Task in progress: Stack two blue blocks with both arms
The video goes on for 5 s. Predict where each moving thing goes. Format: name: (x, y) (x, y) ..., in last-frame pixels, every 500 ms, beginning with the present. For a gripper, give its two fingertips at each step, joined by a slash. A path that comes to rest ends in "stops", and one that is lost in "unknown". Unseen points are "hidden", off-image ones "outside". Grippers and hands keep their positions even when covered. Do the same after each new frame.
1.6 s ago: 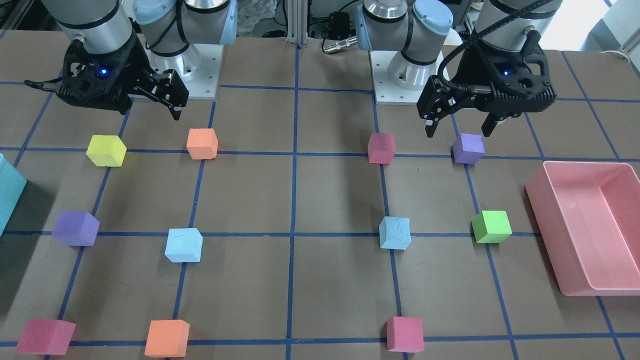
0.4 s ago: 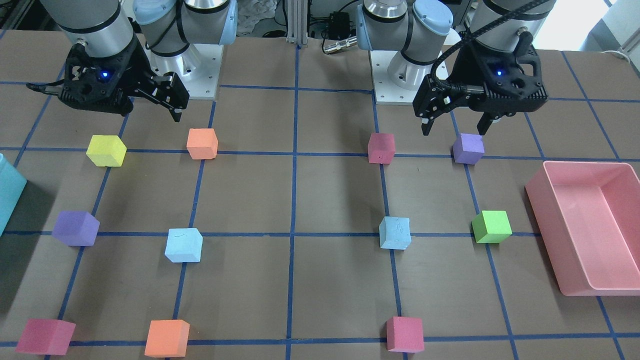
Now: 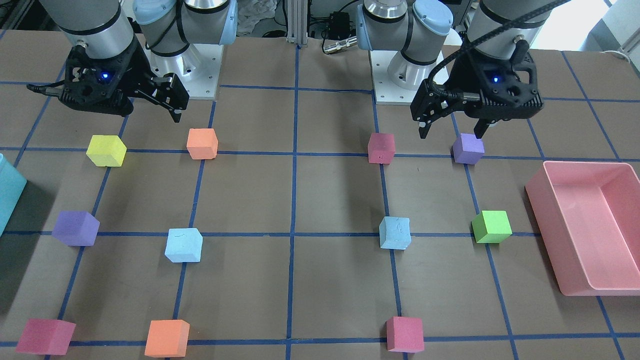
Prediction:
light blue block: (184, 245) (184, 245) (184, 245) (184, 245) (204, 238) (227, 229) (250, 220) (270, 209) (289, 199) stops
light blue block: (395, 233) (395, 233) (395, 233) (395, 233) (395, 233) (395, 233) (396, 232) (400, 229) (405, 226) (402, 223) (398, 220)
robot's left gripper: (467, 146)/(418, 146) (449, 203)/(405, 203) (432, 238)/(392, 237) (422, 238)/(385, 236) (416, 234)/(381, 232) (413, 236)/(382, 234) (407, 235)/(386, 233) (411, 235)/(389, 233) (420, 230)/(397, 228) (417, 227)/(393, 224) (413, 221)/(389, 218)
robot's right gripper: (180, 122)/(132, 117) (184, 182)/(139, 178) (191, 229)/(149, 226) (199, 244)/(160, 241) (201, 248)/(164, 245) (203, 245)/(180, 243) (266, 218)/(243, 215) (294, 197)/(274, 196) (298, 196)/(278, 195) (304, 195)/(284, 194) (308, 195)/(275, 194)

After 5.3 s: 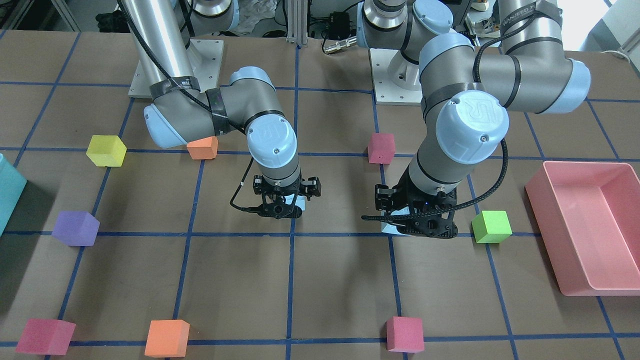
light blue block: (396, 218) (358, 199) (321, 179) (304, 176) (297, 179) (290, 183) stops
robot's left gripper: (405, 210)/(380, 207) (382, 187)/(358, 185) (334, 171)/(310, 171) (312, 181)/(290, 182) (305, 186)/(284, 185) (300, 184)/(279, 184) (301, 184)/(280, 185) (303, 187)/(279, 188) (307, 184)/(273, 185) (332, 175)/(291, 177) (424, 160)/(377, 159)
robot's right gripper: (299, 198)/(264, 195) (241, 182)/(200, 178) (207, 157)/(161, 154) (193, 137)/(146, 134) (179, 133)/(130, 129) (180, 133)/(132, 129) (180, 133)/(132, 129) (179, 133)/(131, 129) (180, 133)/(132, 129) (188, 131)/(140, 129) (190, 131)/(142, 130)

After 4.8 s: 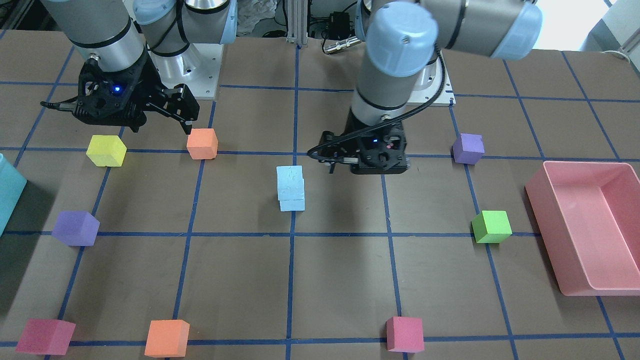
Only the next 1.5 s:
robot's left gripper: (378, 170)/(334, 171) (461, 141)/(410, 140) (476, 137)/(425, 137) (472, 137)/(421, 136)

